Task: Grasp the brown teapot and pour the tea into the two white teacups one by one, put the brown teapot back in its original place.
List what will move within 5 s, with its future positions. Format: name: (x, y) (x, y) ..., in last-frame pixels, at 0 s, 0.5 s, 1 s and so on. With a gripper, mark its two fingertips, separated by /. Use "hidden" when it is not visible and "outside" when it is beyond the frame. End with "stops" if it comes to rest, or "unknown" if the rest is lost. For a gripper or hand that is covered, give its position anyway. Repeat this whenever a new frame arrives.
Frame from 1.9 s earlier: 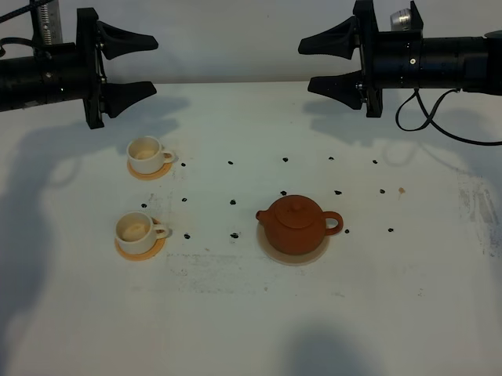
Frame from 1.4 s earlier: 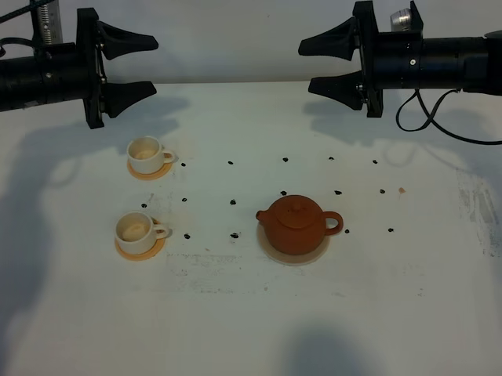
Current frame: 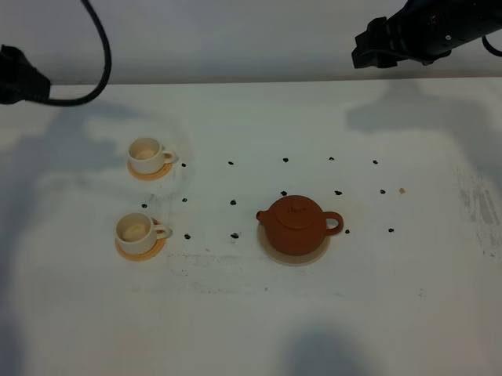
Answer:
right gripper: (355, 61)/(380, 65) (365, 55)/(388, 61) (369, 52)/(391, 59) (369, 54)/(391, 61) (369, 57)/(391, 63) (371, 61)/(394, 67) (372, 63)/(394, 69) (387, 60)/(408, 68) (399, 92)/(419, 107) (389, 127)/(408, 143) (362, 150)/(380, 166)

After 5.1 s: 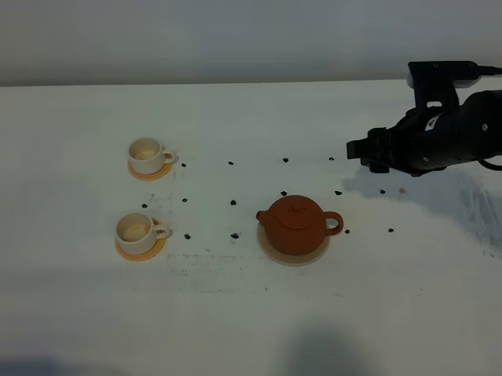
brown teapot: (296, 225) (296, 225) (296, 225) (296, 225) (296, 225) (297, 226) (298, 227) (298, 228) (299, 230) (299, 232) (298, 236)
right gripper: (355, 154)/(373, 170) (342, 174)/(359, 189) (332, 185)/(350, 199) (332, 193)/(349, 208) (331, 199)/(347, 214) (330, 206)/(347, 221) (330, 212)/(346, 227) (329, 214)/(345, 230) (326, 216)/(342, 234) (323, 221)/(336, 242) (317, 225)/(326, 248)

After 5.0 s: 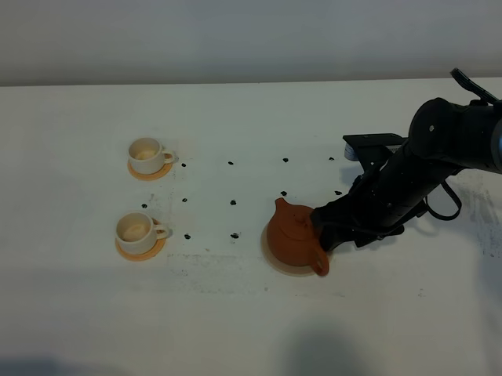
right gripper: (317, 225)/(326, 248) (330, 220)/(342, 242) (333, 195)/(357, 208) (296, 231)/(320, 242) (294, 238)/(317, 250) (295, 245)/(318, 256) (296, 249)/(318, 260) (296, 251)/(318, 261) (298, 252)/(320, 262) (303, 255)/(322, 260) (309, 257)/(325, 259)

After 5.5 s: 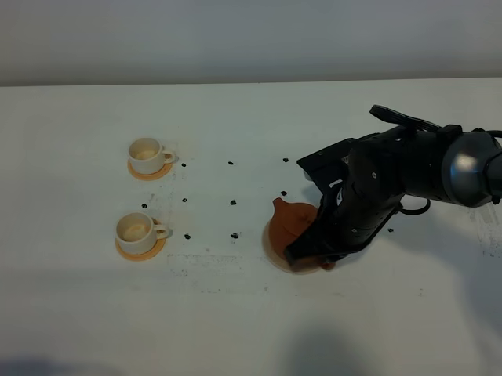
brown teapot: (300, 233) (299, 232) (298, 227) (297, 218) (270, 195) (224, 200) (204, 215) (198, 207) (195, 208) (189, 212) (186, 210)
right gripper: (314, 260)/(328, 257) (315, 262)/(326, 258) (315, 254)/(326, 250) (316, 246)/(327, 242) (293, 224)/(304, 219) (250, 225)/(258, 219) (233, 237)/(241, 230) (229, 228)/(237, 221) (229, 226)/(235, 218) (225, 226)/(230, 217) (224, 220)/(228, 212)

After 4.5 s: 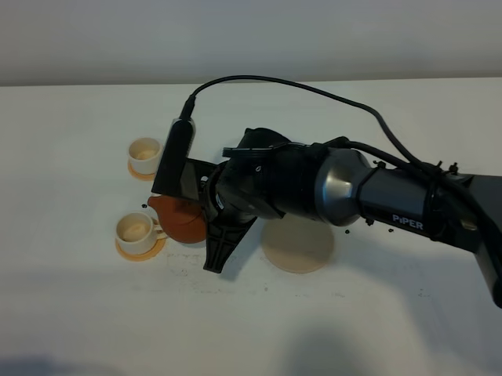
brown teapot: (188, 212) (186, 210) (184, 207) (183, 205) (183, 204) (182, 203) (179, 203) (177, 200) (176, 197) (173, 195) (169, 193)
right gripper: (225, 226)/(230, 217) (223, 220)/(228, 212) (222, 216)/(226, 207) (222, 212)/(224, 204) (222, 210)/(224, 201) (221, 208)/(223, 200) (217, 206)/(219, 198) (216, 202)/(216, 194) (214, 199)/(214, 190) (211, 196)/(210, 188) (208, 193)/(206, 185)

